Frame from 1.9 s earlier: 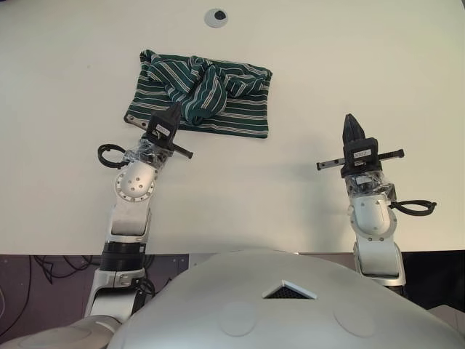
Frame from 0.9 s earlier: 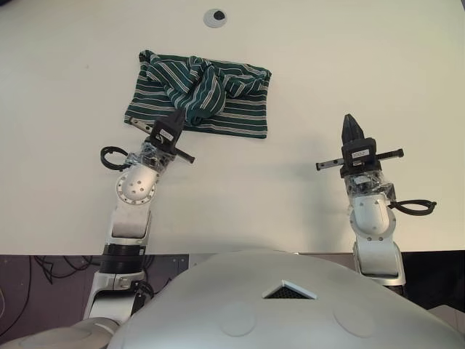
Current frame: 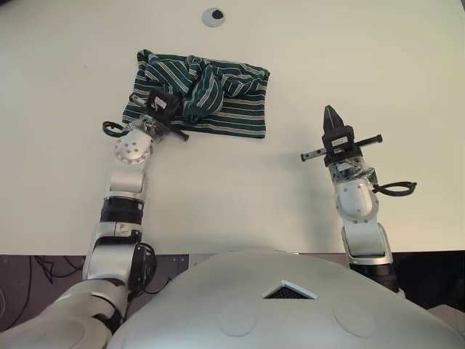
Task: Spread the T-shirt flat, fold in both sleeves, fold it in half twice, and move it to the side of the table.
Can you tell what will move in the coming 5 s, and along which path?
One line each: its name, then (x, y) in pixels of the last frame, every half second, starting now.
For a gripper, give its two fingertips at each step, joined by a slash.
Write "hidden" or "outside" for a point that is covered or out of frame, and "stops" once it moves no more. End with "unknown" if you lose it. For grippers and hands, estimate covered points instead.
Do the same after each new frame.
green striped T-shirt: (199, 95) (225, 113) (208, 138) (208, 138) (208, 138) (207, 134) (202, 117) (194, 108) (162, 105) (146, 107) (152, 116)
left gripper: (177, 94)/(181, 96) (209, 126)/(212, 129) (168, 118)/(170, 121) (203, 123)/(206, 139) (200, 116)/(206, 130) (192, 100)/(198, 107) (174, 27)/(182, 36) outside outside outside outside
right gripper: (326, 106)/(330, 105) (317, 101)/(320, 100) (316, 105)/(320, 104) (305, 110)/(309, 109) (306, 110)/(310, 109) (306, 108)/(309, 107) (302, 106)/(306, 105) (286, 109)/(292, 105) (258, 115)/(271, 101) (219, 95)/(233, 72) (211, 86)/(224, 64)

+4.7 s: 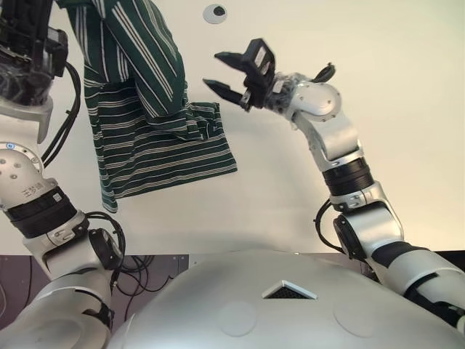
green striped T-shirt: (149, 108) (155, 122) (160, 137) (161, 144) (161, 144) (161, 144) (170, 144) (200, 150) (230, 162) (232, 166) (230, 167)
left gripper: outside outside (5, 117)/(17, 132) (141, 90)/(138, 113) (169, 106)/(172, 128) (159, 133)/(163, 149) (155, 120)/(159, 129) (156, 106)/(157, 111) (175, 146)/(175, 151) (207, 196)/(207, 201) (212, 206)/(212, 213)
right gripper: (203, 80)/(214, 55) (217, 91)/(230, 69) (231, 101)/(245, 83) (237, 106)/(251, 90) (208, 133)/(219, 115) (194, 149)/(204, 130) (208, 152)/(218, 132) (249, 168)/(260, 149) (292, 161)/(303, 140) (272, 116)/(280, 86) (245, 121)/(252, 87)

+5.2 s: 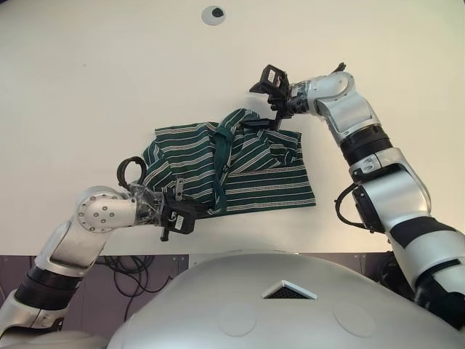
green striped T-shirt: (230, 167) (227, 167) (234, 159) (249, 139) (251, 97) (245, 41) (248, 15) (256, 11) (257, 39) (253, 110) (256, 159)
left gripper: (211, 207)/(211, 214) (211, 205)/(211, 212) (207, 197)/(207, 203) (198, 135)/(200, 141) outside outside outside outside (147, 26)/(147, 35) (170, 135)/(169, 142) (184, 211)/(181, 225)
right gripper: (241, 124)/(249, 91) (230, 120)/(234, 104) (250, 114)/(253, 106) (297, 76)/(301, 70) outside outside outside outside (411, 6)/(414, 1) (361, 118)/(362, 112) (330, 219)/(329, 202)

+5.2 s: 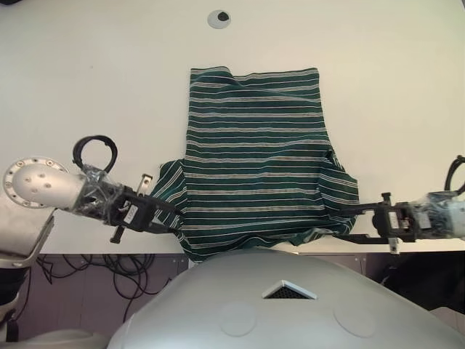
green striped T-shirt: (256, 167) (255, 156) (253, 145) (250, 133) (249, 131) (249, 131) (249, 131) (249, 131) (247, 131) (246, 132) (254, 132)
left gripper: (182, 213)/(179, 232) (198, 162)/(197, 174) (213, 111)/(214, 116) (199, 49)/(202, 55) (139, 123)/(151, 129) (141, 153)/(148, 159) (138, 161)/(141, 163) (149, 152)/(152, 155) (143, 146)/(145, 150) (143, 144)/(145, 149) (185, 160)/(188, 164)
right gripper: (331, 236)/(329, 212) (316, 172)/(316, 158) (301, 109)/(303, 103) (308, 42)/(312, 39) (290, 96)/(294, 94) (285, 123)/(290, 122) (284, 127)/(288, 125) stops

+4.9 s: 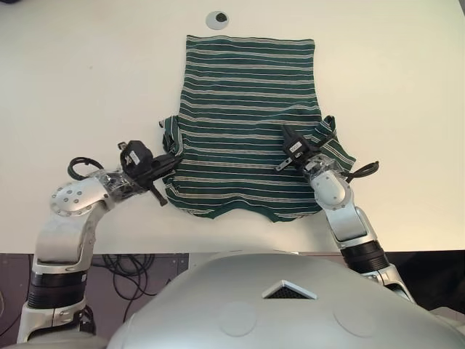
green striped T-shirt: (252, 132) (260, 133) (261, 134) (262, 135) (262, 136) (259, 136) (256, 135) stops
left gripper: (179, 154)/(182, 159) (211, 181)/(212, 185) (216, 170)/(218, 177) (221, 160)/(225, 170) (225, 151)/(230, 164) (226, 151)/(230, 164) (226, 151)/(231, 164) (212, 146)/(216, 162) (187, 174)/(190, 204) (191, 181)/(193, 207) (195, 194)/(195, 207)
right gripper: (282, 127)/(286, 125) (281, 126)/(286, 124) (305, 141)/(309, 139) (328, 157)/(333, 153) (342, 171)/(347, 166) (317, 178)/(321, 174) (293, 186)/(296, 182) (289, 194)/(298, 181) (299, 215)/(320, 185) (299, 208)/(319, 185) (299, 206)/(310, 195)

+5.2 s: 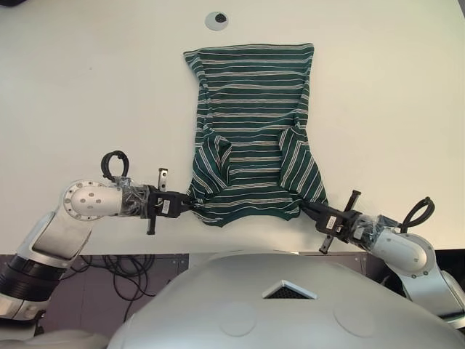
green striped T-shirt: (253, 135) (248, 161) (249, 130) (247, 111) (245, 104) (244, 102) (245, 114) (247, 143) (249, 165) (252, 156) (254, 153)
left gripper: (195, 200)/(195, 207) (176, 228)/(174, 235) (188, 144)/(188, 150) (190, 85)/(190, 91) (182, 65)/(184, 70) (189, 64)/(191, 68) (212, 81)/(213, 85) (206, 96)/(207, 100) (201, 104)/(202, 107) (197, 100)/(199, 105) (187, 155)/(190, 171)
right gripper: (300, 207)/(304, 202) (310, 233)/(312, 228) (318, 152)/(320, 145) (307, 88)/(309, 80) (303, 53)/(308, 44) (304, 57)/(311, 49) (283, 106)/(284, 102) (272, 170)/(273, 165) (264, 218)/(264, 213) (274, 203)/(276, 196) (298, 185)/(306, 166)

